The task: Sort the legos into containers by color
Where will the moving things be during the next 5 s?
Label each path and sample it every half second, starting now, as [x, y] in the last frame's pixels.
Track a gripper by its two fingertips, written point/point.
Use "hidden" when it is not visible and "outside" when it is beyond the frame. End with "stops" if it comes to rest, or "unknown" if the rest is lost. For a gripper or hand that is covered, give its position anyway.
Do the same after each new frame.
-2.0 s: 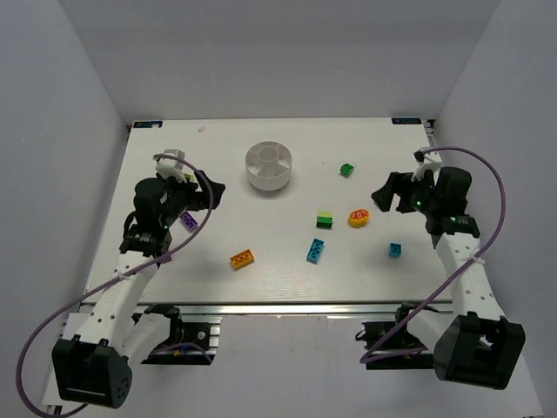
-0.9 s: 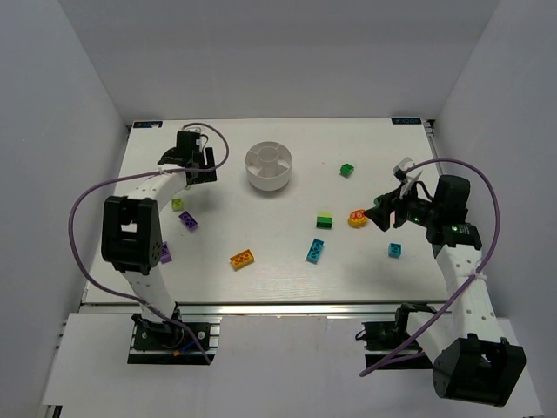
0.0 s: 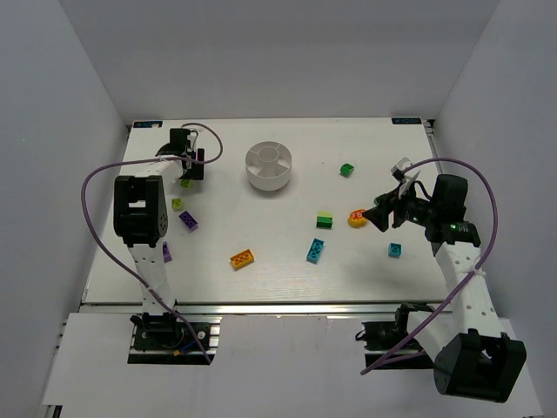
small lime green brick: [186, 183] [188, 184] [212, 166] [239, 148] [249, 150] [252, 154] [254, 164] stops
robot's left gripper: [174, 176]/[196, 177] [184, 178]/[194, 179] [207, 165]/[216, 164] [240, 137]/[248, 137] [250, 142]/[256, 141] [251, 147]/[258, 145] [252, 149]/[260, 147] [251, 149]/[257, 147] [192, 176]/[214, 168] [169, 217]/[192, 209] [165, 211]/[184, 205]

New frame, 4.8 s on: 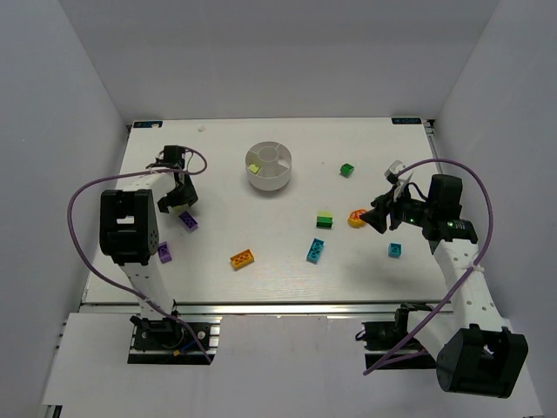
small lime green brick: [178, 206] [177, 206] hidden hidden hidden [255, 164] stops
robot's left gripper: [167, 212]/[187, 205] [170, 208]/[179, 205] [211, 185]/[219, 183] [246, 165]/[252, 162] [252, 158]/[260, 155] [251, 157]/[262, 152] [235, 162]/[240, 161] [215, 191]/[234, 191] [214, 189]/[233, 190] [217, 189]/[236, 190] [241, 197]/[254, 197]
robot's right gripper: [360, 215]/[370, 203] [360, 216]/[370, 204] [359, 217]/[370, 205] [359, 217]/[369, 206] [359, 217]/[369, 206] [359, 217]/[369, 206] [350, 226]/[358, 208] [328, 225]/[332, 201] [323, 224]/[324, 200] [322, 229]/[322, 208] [323, 223]/[323, 211]

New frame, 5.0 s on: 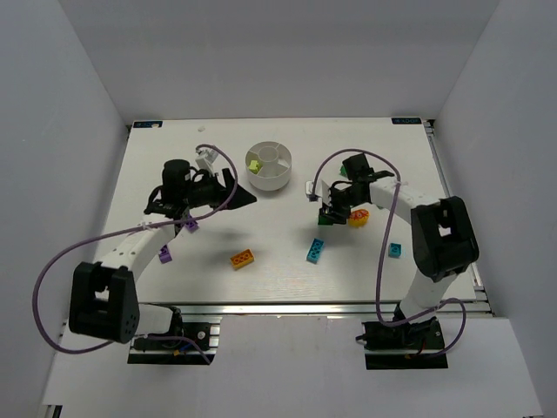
pale lime green brick: hidden [302, 208] hidden hidden hidden [299, 207] [293, 206] [290, 203] [292, 195] [294, 188] [297, 185]
larger dark green brick: [326, 219] [305, 213] [304, 218] [304, 219] [304, 219] [300, 216] [292, 213] [290, 211] [292, 204] [294, 198] [298, 195]
robot's left gripper: [243, 199]/[256, 199] [283, 214]/[294, 211] [296, 214]/[307, 212] [302, 216]/[309, 214] [305, 216]/[310, 215] [301, 215]/[306, 214] [284, 195]/[291, 199] [285, 200]/[291, 205] [289, 199]/[294, 203] [287, 182]/[293, 187] [292, 180]/[296, 186]
robot's right gripper: [324, 222]/[323, 210] [307, 216]/[305, 200] [308, 226]/[306, 211] [307, 227]/[305, 211] [308, 227]/[305, 211] [308, 226]/[309, 196] [304, 227]/[308, 207] [302, 219]/[296, 210] [304, 218]/[298, 213] [303, 210]/[300, 191] [305, 210]/[299, 192]

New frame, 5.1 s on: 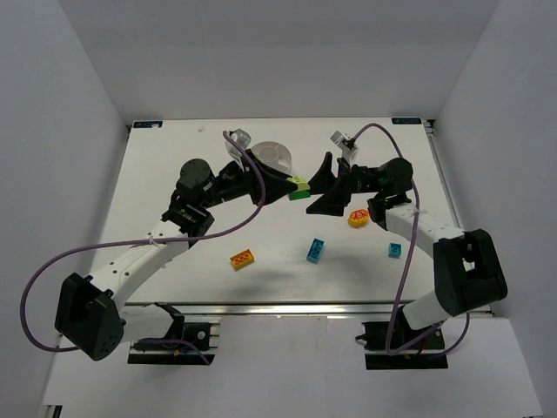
pale lime green brick: [298, 184] [301, 183] [301, 184] [300, 183] [300, 182] [300, 182] [300, 181] [301, 179] [301, 180] [303, 181] [290, 162]
robot's left gripper: [293, 178]/[297, 184] [296, 177]/[299, 183] [296, 179]/[300, 184] [295, 180]/[298, 185] [294, 178]/[297, 183] [294, 178]/[297, 183] [294, 177]/[298, 182] [295, 175]/[298, 181] [295, 176]/[298, 181] [298, 175]/[302, 181] [281, 154]/[286, 158]
robot's right gripper: [305, 208]/[298, 192] [304, 202]/[298, 188] [302, 196]/[298, 184] [301, 191]/[298, 183] [303, 192]/[300, 180] [303, 192]/[300, 180] [303, 192]/[300, 180] [302, 192]/[300, 180] [302, 190]/[300, 184] [305, 194]/[304, 188] [306, 205]/[304, 199]

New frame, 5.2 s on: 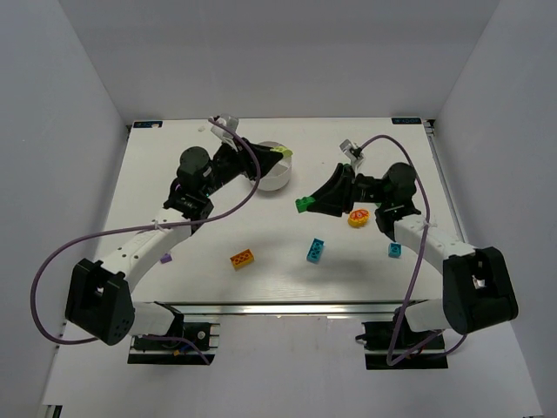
pale lime green brick: [282, 152] [251, 154] [247, 156] [248, 158] [250, 159] [252, 161] [252, 163] hidden [253, 165] [253, 165] hidden
larger dark green brick: [305, 204] [317, 194] [321, 197] [322, 201] [323, 202] [323, 202] [323, 206] [321, 215] [316, 219] [315, 204] [307, 175]
robot's left gripper: [273, 149]/[280, 152] [239, 149]/[249, 149] [239, 150]/[249, 149] [242, 154]/[252, 154] [244, 154]/[254, 153] [242, 159]/[256, 158] [249, 150]/[249, 150] [282, 199]/[293, 197] [304, 208]/[307, 204] [303, 209]/[307, 203] [249, 169]/[251, 169]
robot's right gripper: [306, 205]/[305, 199] [316, 196]/[319, 188] [321, 203]/[323, 194] [321, 204]/[323, 195] [321, 206]/[323, 197] [321, 206]/[323, 197] [322, 208]/[323, 198] [319, 224]/[320, 212] [315, 223]/[316, 212] [315, 213]/[317, 202] [298, 174]/[304, 168]

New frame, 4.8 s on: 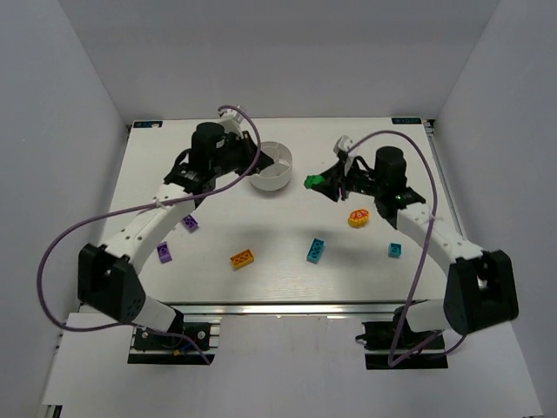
larger dark green brick: [314, 181] [296, 174] [280, 171] [276, 172] stops
robot's left gripper: [273, 161]/[273, 161] [211, 210]/[219, 210] [204, 213]/[212, 213] [204, 213]/[213, 213] [212, 213]/[212, 213] [212, 214]/[219, 214] stops
robot's right gripper: [311, 186]/[316, 177] [276, 173]/[283, 168] [275, 173]/[283, 170] [273, 173]/[284, 169] [296, 167]/[297, 167] [339, 166]/[360, 156] [339, 166]/[360, 165] [335, 166]/[356, 173] [335, 169]/[350, 175] [338, 167]/[356, 173] [342, 164]/[355, 169]

